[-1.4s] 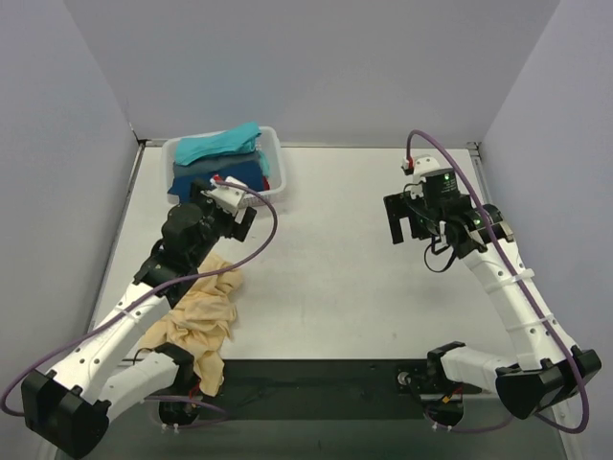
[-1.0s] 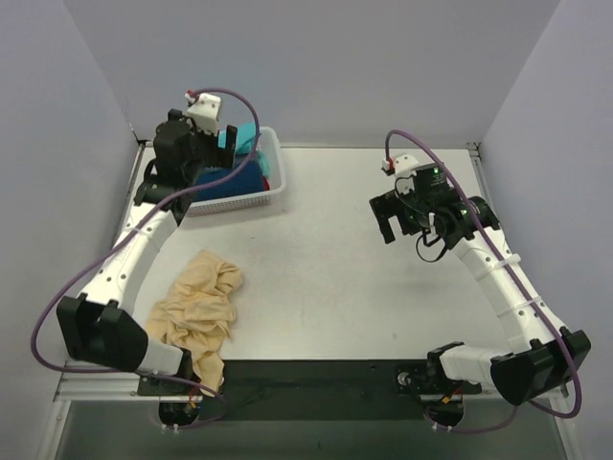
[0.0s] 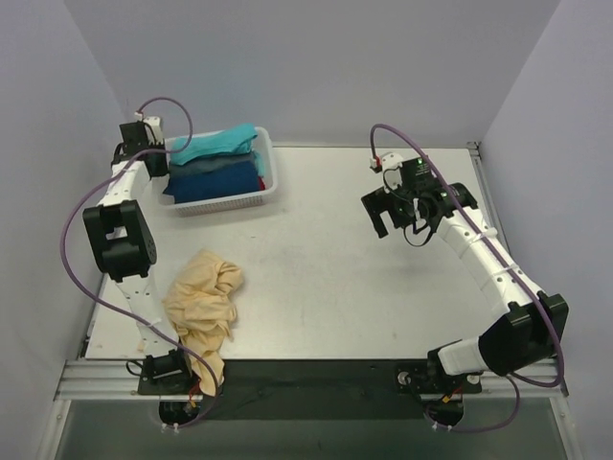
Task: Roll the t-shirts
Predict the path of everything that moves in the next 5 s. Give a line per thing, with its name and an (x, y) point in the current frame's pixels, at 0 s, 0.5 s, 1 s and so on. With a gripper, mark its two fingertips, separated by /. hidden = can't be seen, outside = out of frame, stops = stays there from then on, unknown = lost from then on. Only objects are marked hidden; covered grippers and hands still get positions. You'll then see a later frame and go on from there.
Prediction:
pale yellow t-shirt: (196, 312) (196, 312) (196, 312) (196, 312) (196, 312) (196, 312) (196, 315) (226, 286) (305, 232) (336, 225) (352, 222)
white basket of folded shirts: (218, 171) (202, 173) (185, 175) (170, 176) (174, 164) (170, 159) stops
robot's left gripper: (164, 171)/(164, 171) (123, 177)/(123, 177) (149, 152)/(149, 152) (176, 247)/(176, 247) (156, 200)/(157, 200) (162, 252)/(185, 266) (197, 289)/(197, 289) (280, 189)/(280, 189) (352, 118)/(352, 118) (305, 138)/(322, 152) (302, 233)/(314, 246)
robot's right gripper: (376, 227)/(409, 209) (374, 224)/(406, 207) (374, 225)/(406, 207) (375, 225)/(407, 207) (373, 225)/(405, 207) (380, 236)/(412, 217) (376, 233)/(406, 215) (394, 229)/(428, 216) (412, 220)/(449, 215) (412, 217)/(448, 210) (390, 197)/(418, 187)

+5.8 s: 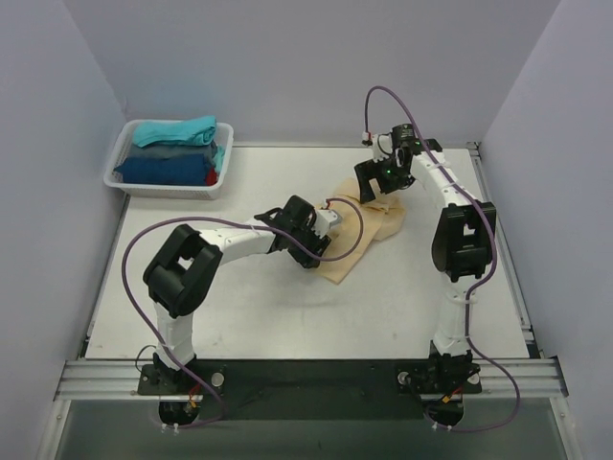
pale yellow t-shirt: (353, 222) (353, 222) (349, 225) (337, 225) (335, 206) (335, 197) (324, 222) (326, 235) (326, 236) (326, 236) (329, 224)
robot's left gripper: (311, 256)/(318, 265) (310, 263)/(315, 269) (306, 267)/(306, 267) (275, 254)/(275, 254) (253, 196)/(253, 196) (243, 130)/(243, 130) (221, 198)/(221, 198) (221, 225)/(221, 225) (226, 238)/(226, 238) (228, 238)/(228, 238) (228, 204)/(228, 204)
robot's right gripper: (360, 203)/(385, 192) (360, 202)/(384, 192) (355, 191)/(380, 181) (349, 202)/(362, 196) (372, 179)/(374, 177) (414, 155)/(418, 154) (328, 252)/(348, 236) (342, 241)/(358, 224) (360, 251)/(371, 232) (375, 251)/(379, 242) (406, 204)/(408, 201)

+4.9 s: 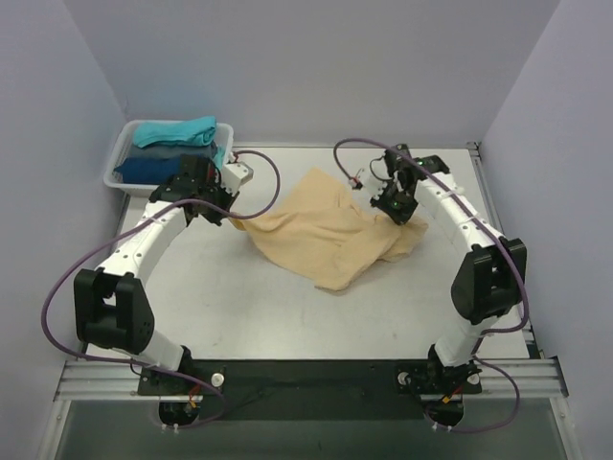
pale yellow t-shirt: (326, 232) (353, 175) (384, 192) (401, 222) (399, 241) (389, 252) (375, 276) stops
robot's left gripper: (228, 213)/(228, 213) (227, 105)/(227, 105) (222, 116)/(222, 116) (246, 164)/(264, 180) (240, 182)/(260, 193) (225, 192)/(245, 200) (224, 180)/(244, 186) (225, 190)/(244, 196) (219, 207)/(238, 214) (219, 212)/(238, 219) (217, 216)/(237, 223)
robot's right gripper: (398, 222)/(400, 219) (445, 113)/(449, 112) (442, 191)/(445, 189) (414, 239)/(429, 229) (384, 225)/(399, 219) (342, 255)/(345, 246) (383, 208)/(395, 196) (411, 195)/(426, 191) (409, 193)/(422, 189) (405, 195)/(414, 190) (406, 195)/(408, 193)

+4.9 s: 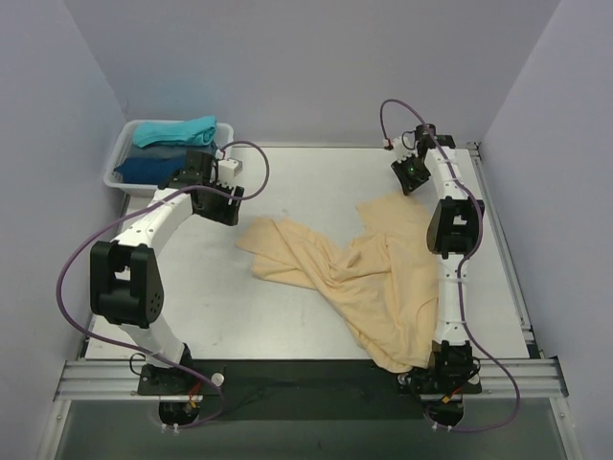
pale yellow t-shirt: (374, 277) (374, 277) (374, 268) (374, 271) (374, 269) (368, 268) (357, 276) stops
robot's left gripper: (218, 215)/(237, 222) (218, 215)/(237, 223) (237, 203)/(256, 211) (246, 210)/(263, 217) (259, 222)/(259, 222) (238, 242)/(238, 242) (233, 233)/(243, 241) (253, 212)/(264, 216) (257, 211)/(266, 213) (259, 213)/(266, 215) (261, 218)/(261, 218)
robot's right gripper: (405, 195)/(409, 192) (406, 194)/(408, 193) (393, 162)/(395, 160) (395, 175)/(397, 174) (403, 171)/(406, 169) (409, 184)/(412, 182) (395, 211)/(398, 209) (411, 193)/(414, 192) (412, 191)/(415, 190) (410, 188)/(413, 187) (412, 186)/(415, 185)

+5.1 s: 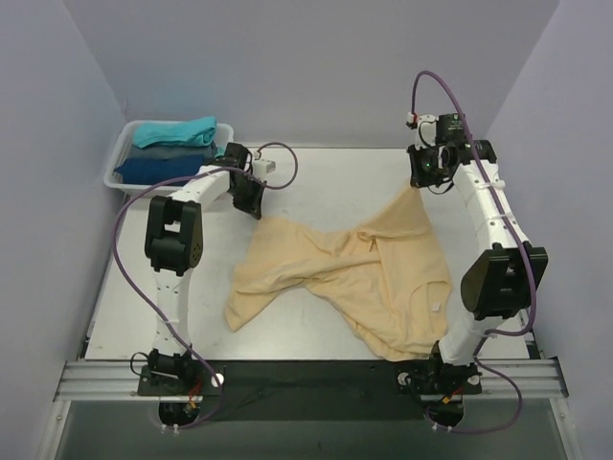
pale yellow t-shirt: (355, 274) (341, 230) (332, 174) (343, 169) (335, 220) (316, 259) (333, 276) (329, 277) (332, 258) (335, 247) (335, 249)
robot's left gripper: (260, 217)/(260, 217) (235, 138)/(235, 138) (200, 95)/(200, 95) (127, 77)/(127, 77) (23, 102)/(23, 102) outside (225, 142)/(225, 142) (255, 179)/(255, 179) (252, 145)/(252, 145) (250, 128)/(250, 128) (247, 147)/(247, 147)
robot's right gripper: (413, 182)/(416, 181) (433, 128)/(436, 127) (479, 72)/(484, 70) (562, 66)/(571, 64) outside outside (456, 116)/(460, 114) (419, 162)/(421, 161) (423, 143)/(425, 141) (426, 140)/(428, 139) (430, 155)/(432, 153)

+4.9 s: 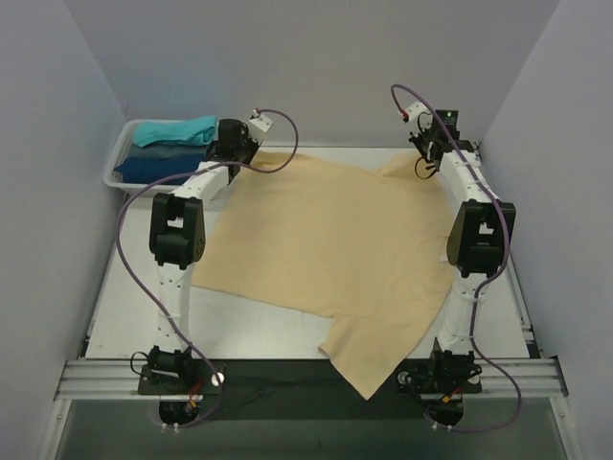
pale yellow t-shirt: (336, 249) (333, 249) (332, 250) (329, 255) (329, 263) (329, 265) (330, 265) (330, 265) (330, 265) (331, 265) (338, 262)
robot's left gripper: (249, 152)/(249, 152) (239, 141)/(239, 141) (237, 141)/(237, 141) (234, 145)/(234, 145) (233, 163)/(233, 163) (233, 171)/(233, 171) (233, 176)/(233, 176) (222, 168)/(233, 181) (261, 139)/(273, 150) (256, 209)/(259, 211) (259, 259)/(260, 260)
robot's right gripper: (428, 152)/(431, 150) (437, 159)/(439, 157) (445, 171)/(448, 169) (442, 199)/(445, 198) (438, 216)/(441, 214) (432, 223)/(435, 221) (424, 228)/(427, 227) (413, 259)/(421, 255) (420, 227)/(428, 226) (431, 223)/(434, 222) (441, 215)/(443, 213)

